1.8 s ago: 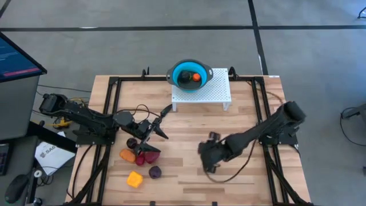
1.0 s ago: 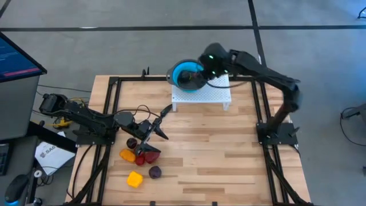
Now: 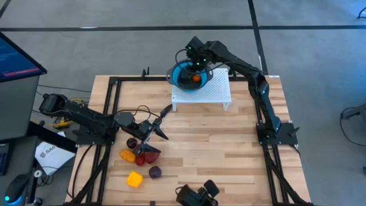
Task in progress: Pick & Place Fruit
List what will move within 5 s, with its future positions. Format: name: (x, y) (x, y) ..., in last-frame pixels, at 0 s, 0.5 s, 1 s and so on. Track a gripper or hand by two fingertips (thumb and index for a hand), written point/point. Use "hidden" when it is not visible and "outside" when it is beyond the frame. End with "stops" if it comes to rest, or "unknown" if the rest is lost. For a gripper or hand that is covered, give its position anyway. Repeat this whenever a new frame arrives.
large dark red apple: (152, 156) (152, 156) (152, 156) (152, 156) (152, 156) (153, 155) (154, 153) (154, 152) (157, 155) (167, 164) (170, 168)
robot's left gripper: (169, 140)/(161, 152) (169, 140)/(161, 152) (169, 140)/(161, 152) (166, 133)/(163, 145) (153, 139)/(152, 151) (151, 147)/(154, 158) (153, 146)/(158, 156) (153, 144)/(157, 154) (157, 150)/(159, 160) (172, 160)/(171, 172) (175, 164)/(173, 176)
robot's right gripper: (189, 73)/(195, 70) (189, 71)/(195, 67) (188, 68)/(194, 64) (185, 76)/(190, 67) (189, 128)/(194, 119) (189, 162)/(196, 155) (184, 170)/(191, 163) (179, 176)/(185, 168) (180, 172)/(186, 165) (187, 173)/(195, 166) (171, 181)/(180, 169)

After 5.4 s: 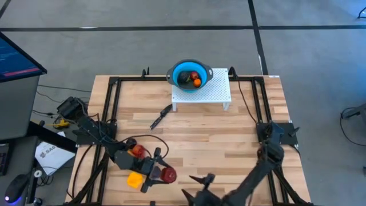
large dark red apple: (168, 175) (166, 181) (165, 183) (166, 180) (165, 182) (174, 187) (201, 173) hidden (197, 66) (192, 66) (188, 68)
hand on the right: outside outside outside outside outside outside outside outside (218, 205)/(226, 203) (205, 203)/(214, 193) (204, 202)/(213, 192)
robot's left gripper: (174, 171)/(169, 184) (171, 181)/(164, 193) (171, 179)/(165, 191) (172, 178)/(166, 189) (172, 177)/(166, 189) (178, 169)/(170, 184) (178, 161)/(172, 176) (175, 146)/(173, 159) (177, 117)/(177, 129) (175, 108)/(177, 121) (175, 108)/(177, 121)
robot's right gripper: (182, 189)/(189, 176) (173, 204)/(174, 189) (172, 195)/(166, 182) (173, 190)/(164, 177) (169, 186)/(163, 178) (175, 192)/(170, 182) (201, 177)/(199, 167) (197, 107)/(201, 97) (196, 69)/(201, 61) (190, 68)/(194, 60) (188, 70)/(192, 61)

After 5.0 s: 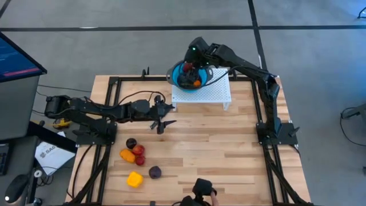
small tangerine: (197, 84) (193, 85) (189, 83) (186, 82) (186, 82) hidden (186, 82) stops
hand on the right: (204, 202)/(213, 192) (202, 201)/(210, 191) (201, 199)/(211, 187) (201, 198)/(210, 187) (205, 205)/(212, 203) outside outside outside outside outside outside
robot's left gripper: (175, 108)/(177, 121) (176, 109)/(177, 122) (176, 110)/(177, 122) (176, 110)/(177, 122) (175, 111)/(176, 123) (160, 107)/(162, 119) (157, 123)/(157, 136) (132, 130)/(137, 140) (125, 136)/(134, 140) (126, 143)/(136, 145) (128, 144)/(135, 147)
robot's right gripper: (188, 70)/(192, 61) (187, 74)/(191, 66) (185, 73)/(191, 61) (186, 66)/(191, 55) (185, 68)/(190, 56) (181, 92)/(183, 80) (176, 129)/(179, 116) (171, 137)/(176, 125) (170, 140)/(175, 128) stops

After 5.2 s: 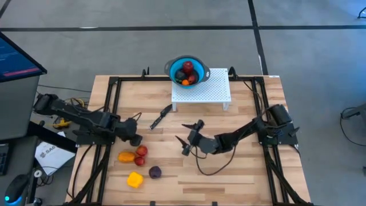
dark glossy plum: (136, 139) (158, 132) (162, 139) (163, 140) (163, 141) (173, 142) (197, 145) hidden (192, 74) (188, 74) (188, 74)
robot's left gripper: (134, 139)/(140, 143) (162, 131)/(160, 138) (167, 137)/(162, 145) (168, 136)/(162, 144) (168, 135)/(162, 143) (170, 131)/(163, 142) (171, 129)/(164, 142) (173, 133)/(168, 144) stops
robot's right gripper: (176, 137)/(182, 126) (174, 143)/(178, 131) (165, 149)/(165, 136) (162, 147)/(162, 132) (162, 147)/(161, 135) (167, 152)/(166, 141) (196, 151)/(197, 140) (197, 107)/(203, 100) (186, 76)/(193, 71) stops

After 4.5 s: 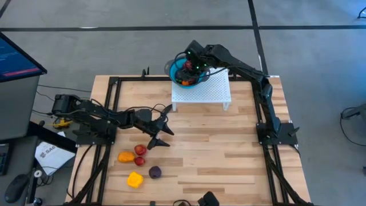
robot's left gripper: (174, 135)/(170, 146) (174, 136)/(170, 146) (174, 136)/(170, 146) (174, 136)/(170, 146) (174, 136)/(170, 146) (173, 133)/(170, 145) (163, 123)/(160, 137) (156, 126)/(155, 139) (132, 136)/(134, 147) (138, 143)/(141, 153) (139, 143)/(142, 152)
robot's right gripper: (187, 76)/(194, 72) (187, 76)/(195, 72) (187, 77)/(195, 73) (185, 77)/(194, 72) (182, 72)/(193, 66) (183, 80)/(191, 69) (187, 126)/(191, 114) (172, 145)/(177, 135) (166, 142)/(171, 132) stops

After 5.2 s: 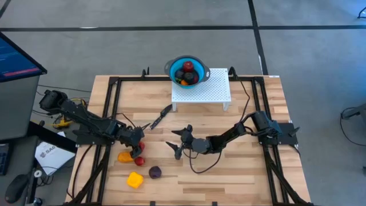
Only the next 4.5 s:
red-yellow apple: (139, 147) (149, 142) (166, 111) (171, 89) (176, 68) (177, 69) (178, 74) stops
robot's left gripper: (139, 142)/(142, 151) (152, 137)/(153, 147) (170, 104)/(172, 116) (182, 66)/(187, 76) (178, 59)/(184, 67) (177, 59)/(184, 69) (172, 60)/(178, 71) (160, 103)/(160, 116) (142, 131)/(141, 143) (128, 145)/(128, 156)

